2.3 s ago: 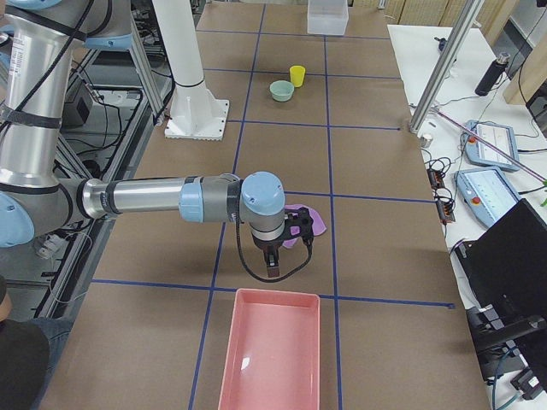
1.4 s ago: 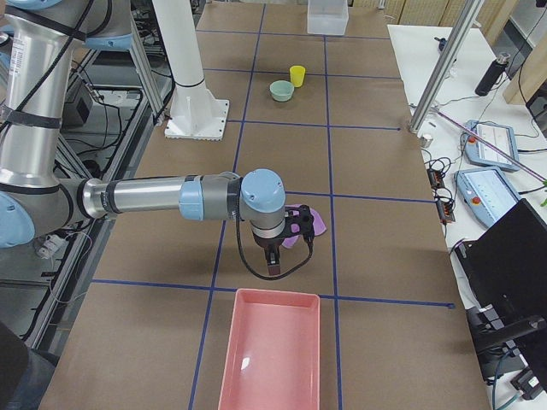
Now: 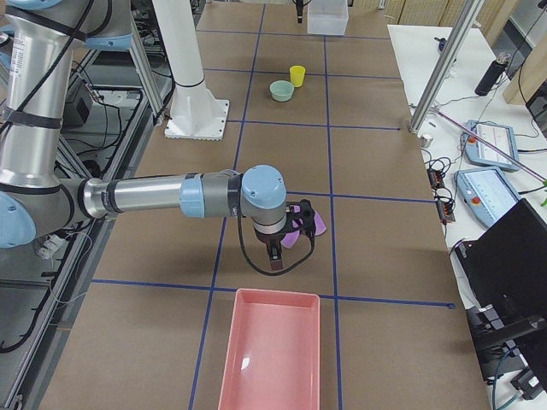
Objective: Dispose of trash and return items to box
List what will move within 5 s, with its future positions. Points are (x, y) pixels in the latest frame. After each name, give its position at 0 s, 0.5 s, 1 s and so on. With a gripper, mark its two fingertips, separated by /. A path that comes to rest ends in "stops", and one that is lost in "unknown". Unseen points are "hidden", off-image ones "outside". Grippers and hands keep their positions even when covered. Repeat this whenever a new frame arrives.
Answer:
yellow cup: (297, 76) (297, 76) (297, 76) (297, 76) (300, 70) (305, 60) (309, 49) (316, 27) (323, 4) stops
robot's left gripper: (298, 20)/(298, 27) (295, 46)/(295, 54) (297, 56)/(298, 65) (294, 63)/(295, 72) (293, 70)/(293, 75) (293, 73)/(293, 73) (307, 47)/(307, 47) (317, 11)/(317, 11) outside stops
robot's right gripper: (272, 234)/(277, 264) (272, 235)/(277, 264) (271, 235)/(275, 265) (271, 235)/(275, 265) (270, 236)/(275, 266) (272, 234)/(276, 264) (283, 221)/(287, 248) (300, 212)/(302, 236) (301, 201)/(302, 224) (298, 210)/(298, 224) (301, 209)/(301, 210)

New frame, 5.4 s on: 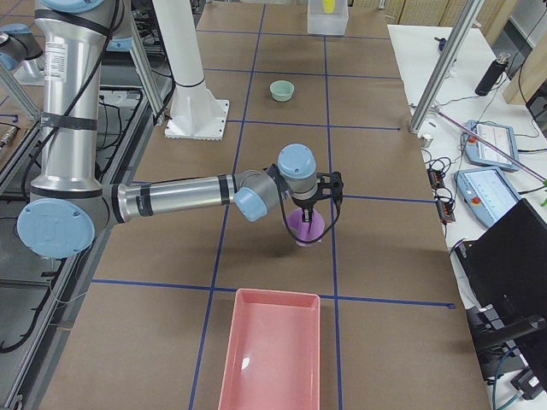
purple cloth: (306, 225) (293, 255) (280, 287) (267, 321) (258, 338) (249, 356) (252, 363) (255, 367) (255, 362) (255, 357) (255, 353)
yellow cup: (328, 4) (330, 11) (331, 16) stops
robot's left gripper: (326, 2)/(326, 2) (327, 15)/(327, 16) (327, 16)/(327, 16) (326, 17)/(326, 17) (326, 16)/(326, 18) (330, 7)/(331, 15) outside/(340, 2) (319, 13)/(324, 20) (295, 40)/(301, 49) (277, 67)/(282, 76) (277, 78)/(282, 86)
robot's right gripper: (309, 212)/(309, 212) (300, 242)/(300, 243) (288, 266)/(288, 267) (271, 303)/(271, 304) (262, 328)/(262, 329) (254, 340)/(254, 340) (248, 358)/(248, 359) (260, 348)/(263, 372) (303, 301)/(311, 335) (319, 261)/(327, 292) (317, 247)/(325, 277)

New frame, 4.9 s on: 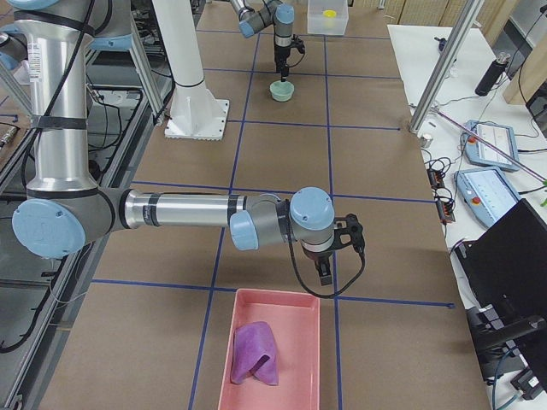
light green bowl: (282, 91) (282, 91) (292, 70) (303, 46) (313, 23) (320, 13) (326, 4) (327, 2) (323, 7) (320, 11) (320, 11)
robot's left gripper: (277, 77)/(281, 85) (277, 82)/(280, 89) (277, 87)/(277, 87) (291, 61)/(291, 61) (310, 20)/(310, 20) outside outside outside (318, 0)/(318, 1) outside/(320, 1) outside
robot's right gripper: (318, 248)/(325, 278) (314, 247)/(321, 277) (313, 248)/(320, 278) (316, 240)/(322, 270) (315, 225)/(320, 253) (315, 221)/(321, 249) (315, 221)/(320, 249) (314, 222)/(319, 249) (314, 222)/(319, 249) (314, 221)/(319, 248) (308, 222)/(313, 249)

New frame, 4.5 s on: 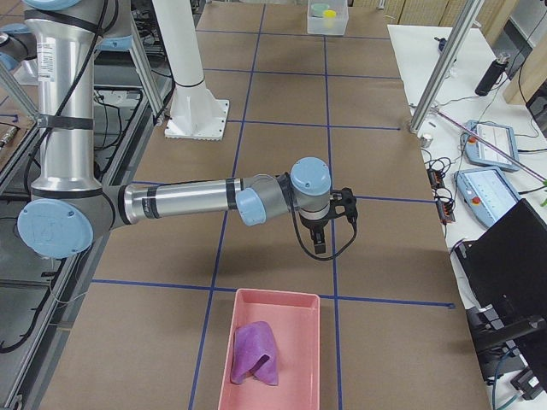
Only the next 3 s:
robot's left gripper: outside/(320, 1) outside (307, 3)/(311, 7) (293, 9)/(291, 14) (288, 14)/(284, 19) (288, 10)/(284, 16) (292, 7)/(288, 13)
robot's right gripper: (313, 221)/(319, 248) (308, 222)/(313, 249) (306, 225)/(311, 252) (304, 228)/(309, 255) (304, 225)/(310, 251) (301, 227)/(307, 253) (300, 228)/(306, 254)

